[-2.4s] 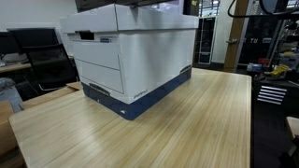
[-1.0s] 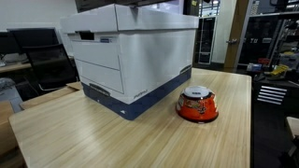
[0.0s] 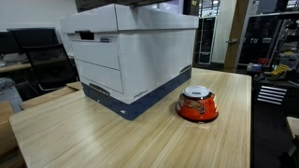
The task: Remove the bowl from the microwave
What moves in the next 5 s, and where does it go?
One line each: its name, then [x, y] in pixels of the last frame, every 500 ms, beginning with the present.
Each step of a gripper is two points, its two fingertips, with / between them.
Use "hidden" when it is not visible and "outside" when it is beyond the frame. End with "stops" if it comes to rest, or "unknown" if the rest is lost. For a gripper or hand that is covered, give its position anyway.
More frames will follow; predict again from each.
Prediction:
black microwave door: [143, 2] [143, 2] [143, 2] [143, 2] [143, 2] [143, 2] [143, 2] [152, 2] [169, 2] [175, 4] [166, 5]

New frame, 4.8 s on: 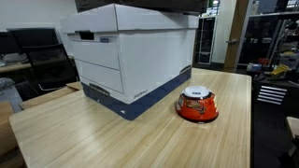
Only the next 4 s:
black microwave door: [165, 5] [166, 5] [167, 5] [164, 5] [161, 5] [158, 6] stops
black robot gripper: outside outside outside outside outside outside outside [190, 6]/[204, 8] [209, 15]/[220, 16]

